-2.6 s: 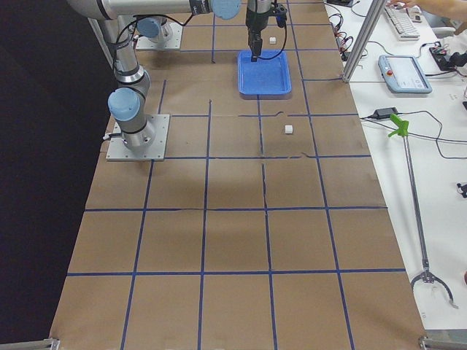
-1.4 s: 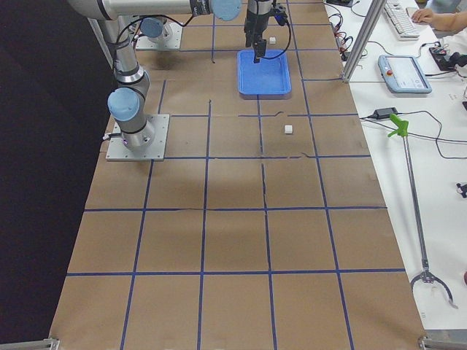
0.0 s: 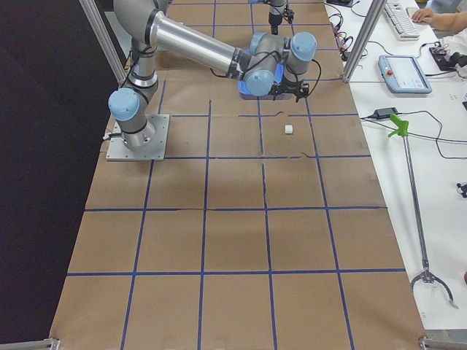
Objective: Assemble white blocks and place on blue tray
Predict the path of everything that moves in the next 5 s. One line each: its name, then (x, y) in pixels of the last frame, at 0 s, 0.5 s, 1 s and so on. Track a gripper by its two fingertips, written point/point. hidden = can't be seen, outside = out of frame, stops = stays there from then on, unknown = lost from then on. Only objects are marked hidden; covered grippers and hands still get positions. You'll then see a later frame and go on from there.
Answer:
small white block: (288, 129) (288, 129) (288, 129) hidden hidden hidden hidden hidden (284, 113) (278, 103) (273, 85)
small white block: hidden hidden (272, 40) (268, 50) (264, 61) (262, 66) (261, 68) (259, 70) (258, 71) hidden hidden
robot's left gripper: (272, 38)/(273, 46) (274, 41)/(274, 44) (274, 37)/(274, 41) (269, 48)/(267, 52) (265, 62)/(260, 65) (265, 69)/(259, 70) (263, 71)/(257, 72) (263, 73)/(254, 74) (269, 64)/(253, 66) (265, 31)/(248, 33) (250, 3)/(233, 6)
robot's right gripper: (275, 99)/(295, 101) (279, 118)/(299, 118) (276, 125)/(295, 125) (275, 129)/(293, 128) (277, 129)/(294, 129) (283, 129)/(291, 129) (287, 127)/(294, 127) (284, 117)/(292, 116) (282, 114)/(289, 114) (273, 102)/(280, 102) (269, 79)/(276, 80)

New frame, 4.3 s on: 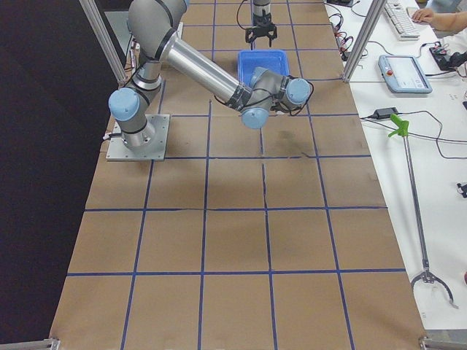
small white block: (280, 111) (275, 89) (270, 80) (265, 74) (261, 75) stops
robot's left gripper: (269, 46)/(252, 48) (255, 9)/(237, 11) outside/(233, 3) outside outside stops
robot's right gripper: (276, 109)/(283, 109) (271, 87)/(278, 88) (267, 72)/(273, 72) (262, 74)/(268, 74) (257, 75)/(263, 75) stops

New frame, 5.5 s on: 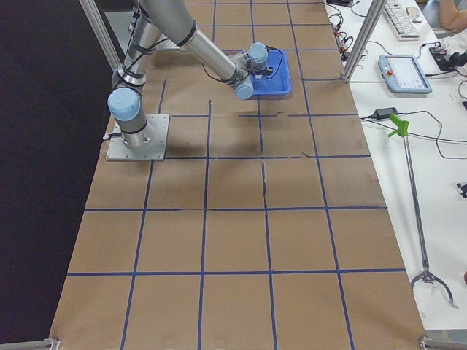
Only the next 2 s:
robot's right gripper: (255, 75)/(263, 76) (254, 72)/(270, 74) (259, 72)/(275, 77) (259, 71)/(272, 83) (249, 60)/(253, 75)

